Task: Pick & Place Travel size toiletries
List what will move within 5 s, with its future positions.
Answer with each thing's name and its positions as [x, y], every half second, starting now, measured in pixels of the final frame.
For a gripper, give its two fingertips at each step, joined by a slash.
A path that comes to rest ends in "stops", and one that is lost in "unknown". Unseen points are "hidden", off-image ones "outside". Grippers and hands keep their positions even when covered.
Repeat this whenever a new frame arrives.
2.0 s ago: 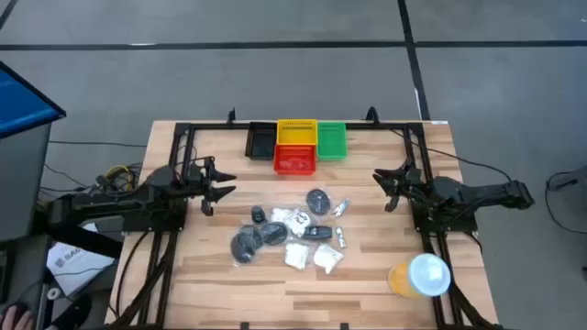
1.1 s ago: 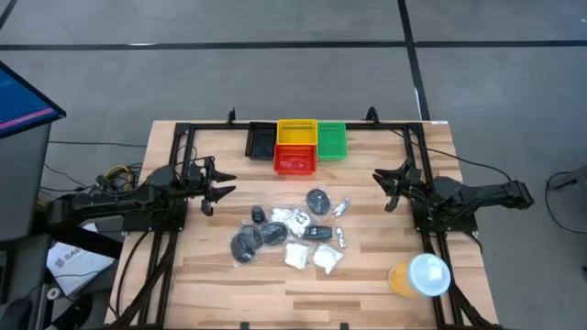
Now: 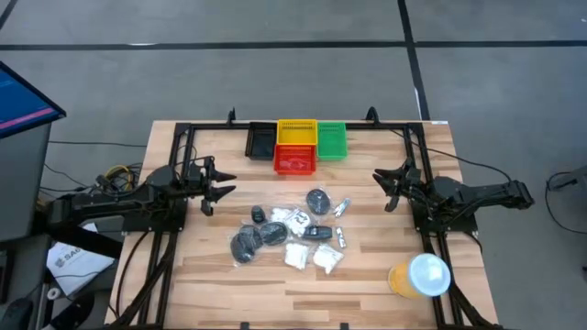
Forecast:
dark deodorant stick: [259, 216] [259, 216] [259, 216] [259, 216] [259, 216] [259, 216] [259, 216] [262, 212] [271, 195] [278, 169] [284, 143]
robot's left gripper: [237, 178]/[237, 187] [239, 181]/[239, 189] [249, 198]/[247, 206] [256, 201]/[254, 214] [258, 203]/[256, 217] [263, 207]/[262, 220] [264, 210]/[264, 220] [265, 209]/[264, 216] [275, 196]/[276, 203] [284, 163]/[286, 170] [286, 135]/[289, 141]

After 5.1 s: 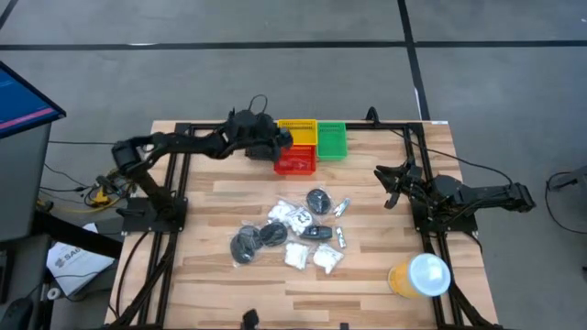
dark deodorant stick: [285, 138] [295, 126] [296, 124] [295, 124] [295, 126] [295, 129] stops
robot's left gripper: [289, 131]/[292, 137] [299, 120]/[302, 125] [299, 118]/[303, 123] [299, 118]/[303, 124] [298, 118]/[303, 124] [298, 118]/[303, 124] [301, 137]/[304, 145] [296, 180]/[296, 189] [277, 218]/[276, 227] [268, 221]/[269, 230] [268, 215]/[269, 223]

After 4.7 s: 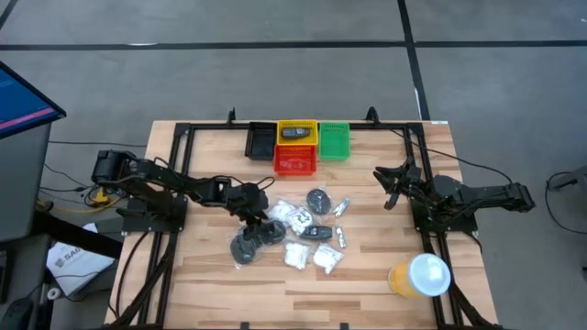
wrapped black oval pad: [271, 232] [271, 233] [271, 236] [271, 239] [276, 222] [277, 187] [281, 161] [291, 153] [293, 157] [293, 162] [292, 163]
robot's left gripper: [267, 219]/[268, 228] [266, 215]/[267, 223] [263, 224]/[264, 232] [263, 232]/[263, 233] [267, 221]/[267, 221] [266, 186]/[266, 186] [269, 161]/[269, 161] [284, 152]/[284, 152] [284, 158]/[284, 158] [284, 160]/[284, 160] [287, 158]/[287, 164]

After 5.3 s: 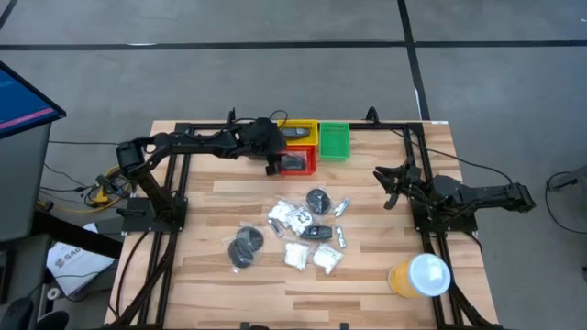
wrapped black oval pad: [249, 240] [249, 240] [249, 240] [249, 240] [251, 241] [254, 243] [269, 225] [281, 199] [283, 191] [283, 191] [284, 185]
robot's left gripper: [285, 146]/[286, 155] [282, 177]/[282, 185] [260, 215]/[259, 224] [258, 222]/[257, 230] [257, 226]/[257, 234] [258, 232]/[258, 232] [273, 214]/[273, 214] [280, 188]/[280, 188] [281, 182]/[281, 182] stops
robot's right gripper: [373, 171]/[374, 167] [372, 171]/[374, 168] [371, 173]/[373, 169] [366, 181]/[367, 177] [355, 186]/[356, 181] [344, 190]/[346, 183] [334, 198]/[335, 191] [314, 202]/[316, 189] [295, 198]/[297, 185] [287, 197]/[289, 186] [289, 191]/[289, 190]

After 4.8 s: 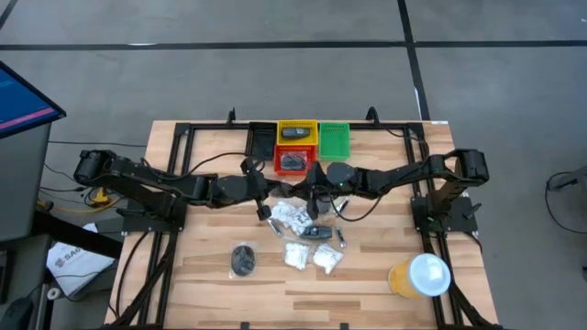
wrapped black oval pad: [283, 191] [286, 177] [290, 163] [292, 155] [291, 156] [290, 157] [290, 158] [292, 159] stops
robot's left gripper: [281, 182]/[281, 182] [280, 179]/[281, 182] [274, 170]/[277, 175] [274, 173]/[276, 177] [274, 173]/[276, 178] [274, 173]/[276, 178] [274, 173]/[276, 178] [274, 174]/[276, 179] [274, 198]/[275, 203] stops
robot's right gripper: [288, 191]/[289, 189] [289, 187]/[289, 186] [297, 164]/[297, 163] [300, 156]/[300, 156] [297, 160]/[298, 159] [296, 160]/[297, 158] [292, 158]/[296, 151] [303, 156]/[307, 148] [303, 195]/[305, 186] [305, 228]/[304, 219] [304, 228]/[303, 217]

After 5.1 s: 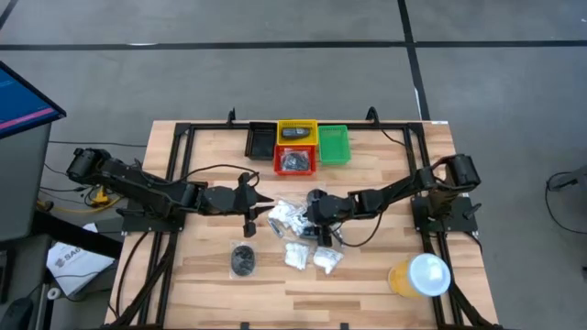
bag of white floss picks: [299, 220] [296, 220] [292, 221] [291, 214] [288, 203] [284, 201] [281, 201] [280, 195] [274, 169] [266, 146] [266, 138]
robot's left gripper: [274, 201]/[275, 206] [275, 201]/[275, 206] [275, 201]/[275, 206] [275, 201]/[275, 206] [276, 200]/[276, 205] [279, 191]/[280, 204] [282, 197]/[282, 206] [280, 193]/[281, 195] [271, 163]/[272, 165] [261, 143]/[261, 144] [261, 135]/[261, 136]
robot's right gripper: [303, 229]/[303, 217] [300, 234]/[299, 220] [296, 230]/[296, 229] [295, 220]/[295, 220] [295, 205]/[295, 204] [290, 204]/[290, 204] [287, 202]/[287, 202] [288, 199]/[288, 193] [292, 190]/[293, 181] stops

